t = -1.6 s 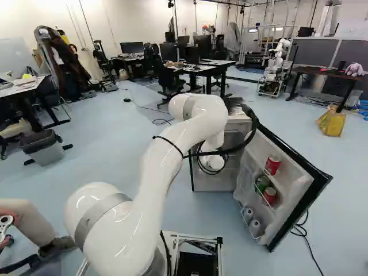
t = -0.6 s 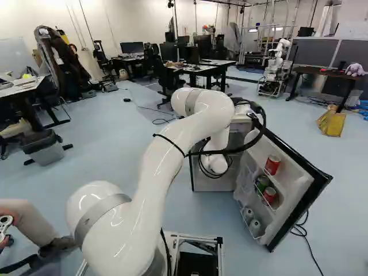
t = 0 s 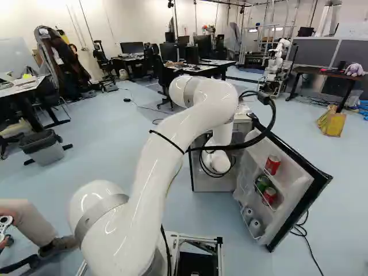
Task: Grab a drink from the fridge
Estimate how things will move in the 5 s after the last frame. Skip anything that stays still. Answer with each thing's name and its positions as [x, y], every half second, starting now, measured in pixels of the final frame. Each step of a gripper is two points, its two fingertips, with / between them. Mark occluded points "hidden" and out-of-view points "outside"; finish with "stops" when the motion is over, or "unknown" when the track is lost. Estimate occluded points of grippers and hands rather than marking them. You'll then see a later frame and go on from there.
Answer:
red soda can: hidden hidden hidden hidden hidden [220, 138] [220, 136] [220, 133] [221, 129] [222, 126] [223, 124]
robot gripper: [216, 141]/[224, 141] [216, 140]/[224, 140] [216, 139]/[225, 139] [216, 139]/[225, 139] [216, 138]/[225, 138] [216, 137]/[225, 138] [215, 134]/[225, 136] [215, 131]/[225, 133] [216, 126]/[226, 129] [217, 122]/[227, 125] [217, 120]/[228, 123]

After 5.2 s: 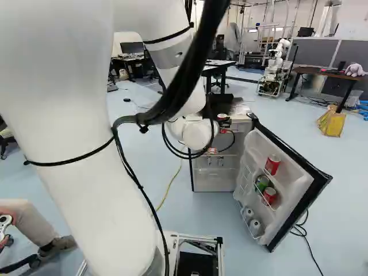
red soda can: [223, 123] [223, 119] [224, 115] [223, 114] [222, 113] [221, 112] [219, 111] [217, 109] stops
robot gripper: [217, 120]/[228, 123] [218, 115]/[230, 118] [219, 112]/[230, 114] [218, 110]/[229, 113] [216, 110]/[228, 112] [215, 109]/[226, 111] [213, 108]/[225, 109] [211, 107]/[223, 108] [211, 106]/[223, 108] [207, 105]/[227, 108] [204, 104]/[230, 107]

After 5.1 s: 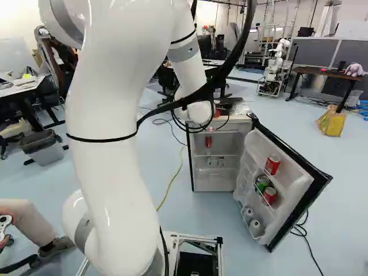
robot gripper: [204, 103]/[231, 107] [205, 102]/[233, 106] [213, 100]/[241, 105] [226, 99]/[254, 107] [239, 98]/[268, 109] [251, 96]/[281, 110] [262, 95]/[294, 111] [270, 96]/[305, 114] [275, 105]/[313, 121] [282, 111]/[320, 128] [284, 115]/[322, 133]

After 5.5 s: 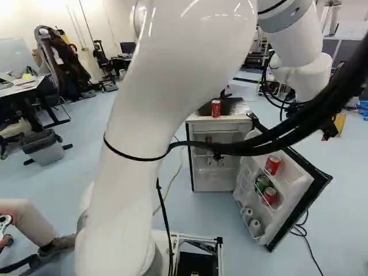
black mini fridge door: [277, 184] [277, 184] [277, 184] [277, 184] [277, 184] [277, 184] [277, 184] [277, 184] [275, 184] [269, 186] [259, 186]
robot gripper: [287, 120]/[324, 139] [289, 121]/[322, 144] [292, 127]/[320, 149] [296, 132]/[323, 154] [299, 136]/[325, 159] [298, 140]/[324, 163] [298, 142]/[324, 167] [295, 145]/[322, 170] [291, 147]/[319, 174] [285, 150]/[312, 178] [275, 153]/[301, 182]

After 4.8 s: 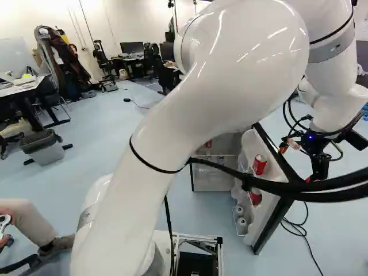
black mini fridge door: [264, 186] [253, 186] [243, 185] [237, 182] [232, 180] [228, 178] [225, 174] [225, 171] [224, 168] [223, 166] [222, 164]
robot gripper: [279, 152]/[306, 181] [269, 154]/[293, 184] [259, 156]/[281, 186] [249, 156]/[270, 185] [239, 157]/[260, 185] [230, 156]/[249, 183] [221, 155]/[240, 179] [212, 153]/[231, 175] [207, 150]/[227, 170] [203, 147]/[223, 165] [203, 144]/[223, 161]

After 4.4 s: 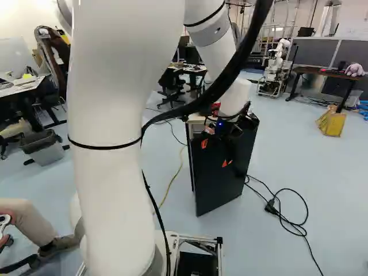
black mini fridge door: [223, 166] [222, 165] [221, 163] [221, 161] [221, 161] [221, 160] [220, 159] stops
robot gripper: [203, 147]/[223, 166] [203, 144]/[223, 162] [204, 141]/[223, 157] [204, 139]/[223, 154] [203, 137]/[223, 152] [203, 136]/[222, 150] [202, 135]/[222, 148] [202, 134]/[222, 146] stops

